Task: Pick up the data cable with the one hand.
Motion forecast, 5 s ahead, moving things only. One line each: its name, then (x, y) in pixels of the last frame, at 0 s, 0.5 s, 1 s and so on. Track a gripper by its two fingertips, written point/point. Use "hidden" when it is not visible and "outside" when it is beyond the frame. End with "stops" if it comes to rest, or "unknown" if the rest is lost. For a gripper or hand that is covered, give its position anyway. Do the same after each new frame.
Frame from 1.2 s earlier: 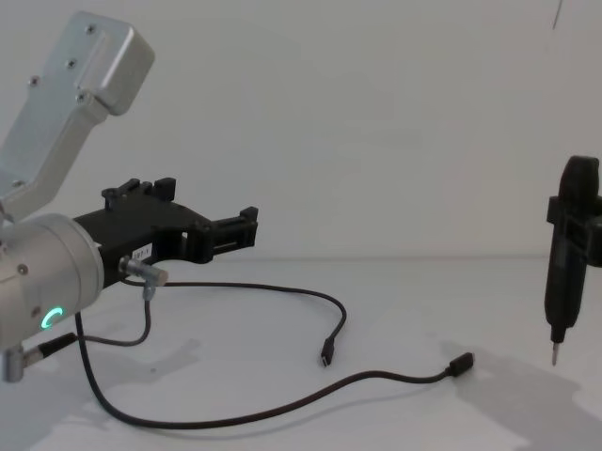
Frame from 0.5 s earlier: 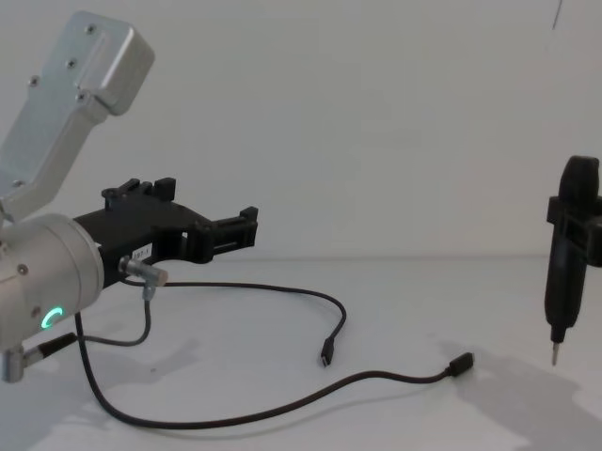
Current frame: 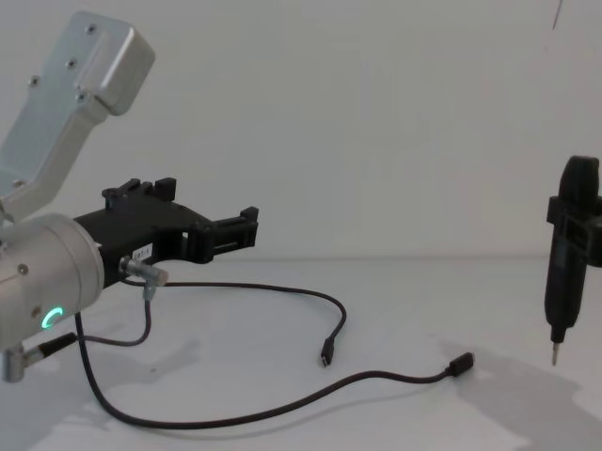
black tester pen: (569, 252) (569, 252) (569, 252) (569, 252) (569, 252) (569, 252) (569, 252) (569, 252) (569, 252) (573, 235) (578, 206)
left gripper: (168, 187)/(252, 218) (197, 203)/(276, 240) (236, 245)/(310, 289) (274, 294)/(349, 338) (308, 333)/(382, 371) (333, 359)/(398, 392) (351, 375)/(411, 408) (363, 384)/(412, 413) (375, 392)/(398, 408) (381, 387)/(389, 396) (380, 371)/(389, 380)
right gripper: (553, 210)/(574, 225) (553, 210)/(574, 225) (553, 210)/(574, 225) (553, 210)/(574, 225) (553, 210)/(574, 225) (553, 210)/(574, 225) (553, 210)/(574, 225) (553, 210)/(574, 225) (553, 210)/(574, 225) (558, 193)/(579, 208) (566, 161)/(587, 176)

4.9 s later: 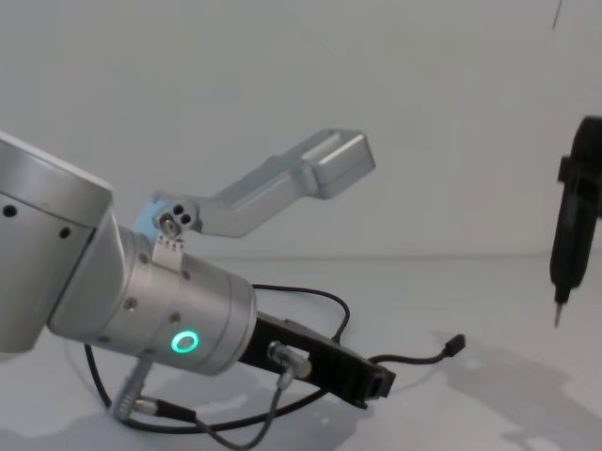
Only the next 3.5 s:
black data cable: (265, 366) (269, 355) (274, 344) stops
black tester pen: (578, 213) (580, 176) (582, 138) (576, 159) (569, 169) (565, 179) (561, 184) (559, 186)
left gripper: (380, 375)/(388, 384) (382, 355)/(391, 365) (384, 335)/(393, 346) (384, 332)/(394, 342) stops
right gripper: (564, 170)/(585, 185) (574, 124)/(593, 139) (584, 78)/(600, 92) (577, 102)/(595, 115) (569, 115)/(589, 126) (564, 125)/(584, 136) (560, 130)/(580, 140) (558, 132)/(578, 142)

